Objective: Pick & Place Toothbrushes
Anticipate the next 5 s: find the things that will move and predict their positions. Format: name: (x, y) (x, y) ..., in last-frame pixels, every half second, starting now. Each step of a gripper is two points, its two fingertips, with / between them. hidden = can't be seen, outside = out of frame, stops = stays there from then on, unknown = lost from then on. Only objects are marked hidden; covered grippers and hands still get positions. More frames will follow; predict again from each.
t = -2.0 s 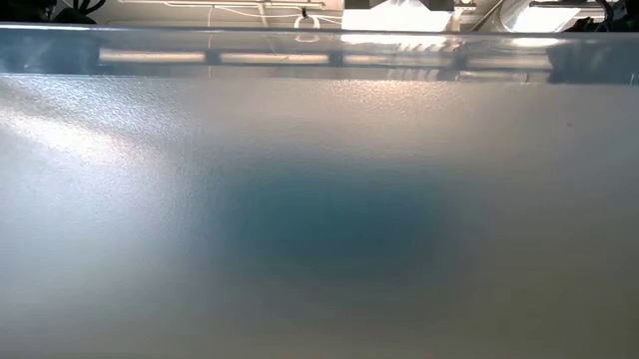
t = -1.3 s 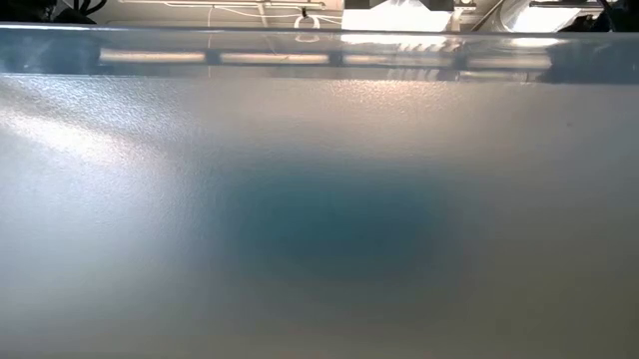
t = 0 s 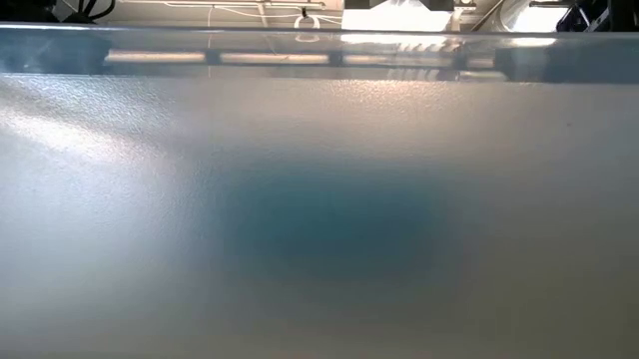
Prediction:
right gripper: outside outside outside (450, 121)/(482, 121) (441, 146)/(476, 146) (427, 182)/(463, 182) (422, 199)/(455, 199) (423, 208)/(453, 208) (425, 215)/(446, 215) (425, 219)/(435, 219) (425, 219)/(433, 219)

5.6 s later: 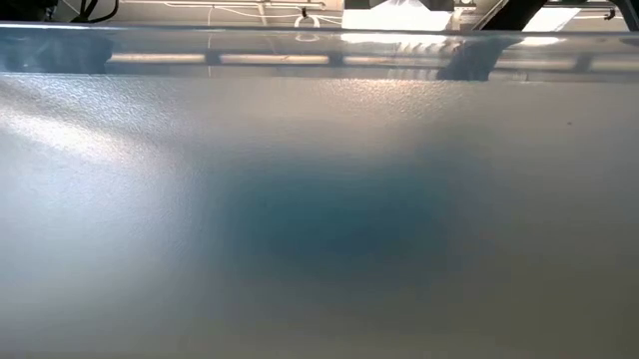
toothbrush: hidden hidden hidden (358, 46) (334, 73) hidden hidden hidden hidden hidden hidden
right gripper: (424, 217)/(431, 217) (400, 158)/(408, 157) (376, 98)/(384, 97) (351, 39)/(360, 37) (329, 78)/(338, 76) (338, 134)/(347, 134) (341, 173)/(350, 173) (340, 193)/(349, 193) (331, 200)/(355, 200) (341, 186)/(375, 186) (380, 148)/(413, 148)

